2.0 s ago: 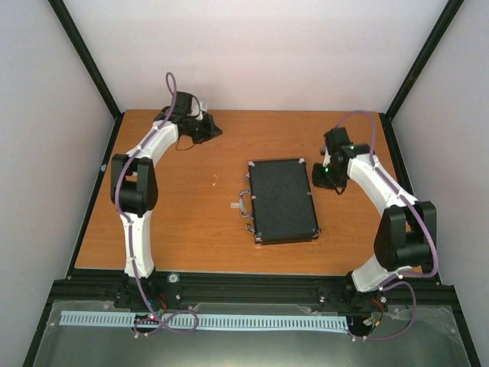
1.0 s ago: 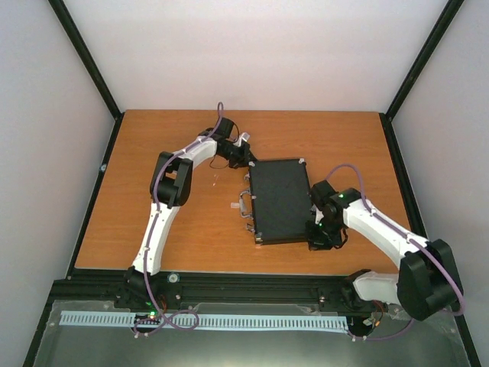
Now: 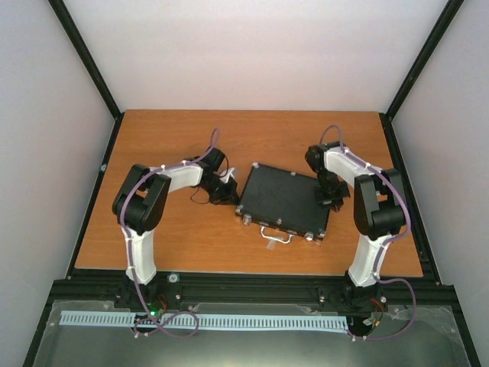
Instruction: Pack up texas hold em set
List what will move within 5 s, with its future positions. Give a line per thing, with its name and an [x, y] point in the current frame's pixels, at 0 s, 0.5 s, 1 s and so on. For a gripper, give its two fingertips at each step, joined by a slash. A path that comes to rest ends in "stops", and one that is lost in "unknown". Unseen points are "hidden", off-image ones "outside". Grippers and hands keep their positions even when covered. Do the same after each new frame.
black poker case: [286, 201] [255, 196] [254, 196] [254, 196] [254, 196] [254, 196] [253, 195] [253, 195] [250, 191] [255, 192] [255, 191]
robot's left gripper: [242, 204]/[242, 204] [231, 217]/[231, 217] [204, 178]/[204, 178] [219, 181]/[219, 181] [222, 188]/[222, 188] [225, 186]/[225, 186] [226, 186]/[226, 186] [225, 185]/[225, 185] [223, 180]/[223, 180] [227, 182]/[227, 182] [229, 181]/[229, 181]
robot's right gripper: [333, 210]/[335, 210] [282, 162]/[283, 161] [294, 146]/[295, 146] [281, 215]/[281, 215] [263, 246]/[263, 246] [267, 252]/[267, 252] [262, 238]/[262, 238] [257, 240]/[258, 240] [253, 238]/[253, 238] [259, 234]/[259, 234] [256, 234]/[256, 234]

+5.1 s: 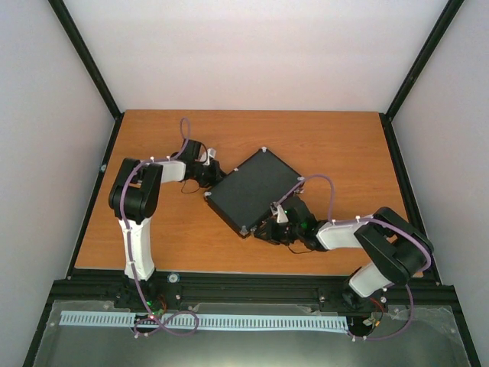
black poker case: [254, 191] [249, 187] [244, 182] [246, 181] [253, 183] [254, 183] [254, 183] [254, 183] [254, 183] [252, 181] [250, 179]
robot's left gripper: [229, 180]/[229, 180] [218, 172]/[218, 172] [212, 169]/[212, 169] [212, 169]/[212, 169] [227, 180]/[227, 180] [224, 173]/[224, 173] [228, 164]/[228, 164] [229, 165]/[229, 165] [231, 156]/[231, 156] [233, 161]/[233, 161] [232, 161]/[232, 161]
robot's right gripper: [255, 234]/[256, 234] [246, 225]/[246, 225] [241, 223]/[241, 223] [241, 223]/[242, 223] [275, 206]/[275, 206] [309, 178]/[309, 178] [300, 168]/[300, 168] [300, 183]/[300, 184] [301, 182]/[301, 182] [296, 176]/[296, 176] [287, 169]/[287, 169]

